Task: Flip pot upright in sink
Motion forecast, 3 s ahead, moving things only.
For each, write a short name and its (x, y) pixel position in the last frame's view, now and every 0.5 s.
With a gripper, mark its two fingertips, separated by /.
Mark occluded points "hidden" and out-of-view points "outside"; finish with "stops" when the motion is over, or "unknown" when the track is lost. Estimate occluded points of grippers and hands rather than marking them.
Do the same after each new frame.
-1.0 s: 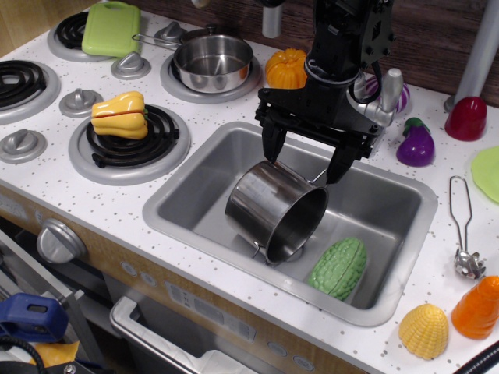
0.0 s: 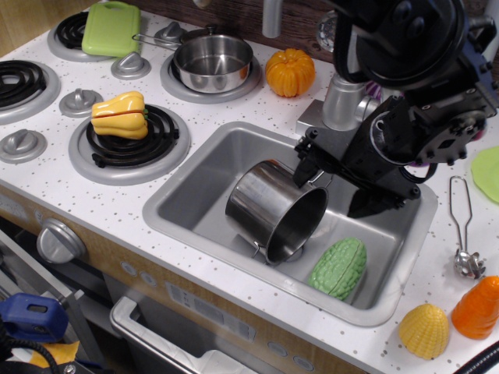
steel pot: (276, 211) (276, 211) (276, 211) (271, 205) (264, 195) (294, 220) (284, 219)
black gripper: (298, 185)/(349, 216) (293, 190)/(339, 223) (278, 190)/(320, 224) (249, 182)/(282, 207) (221, 176)/(239, 185) (243, 210)/(258, 215) (232, 200)/(260, 212)

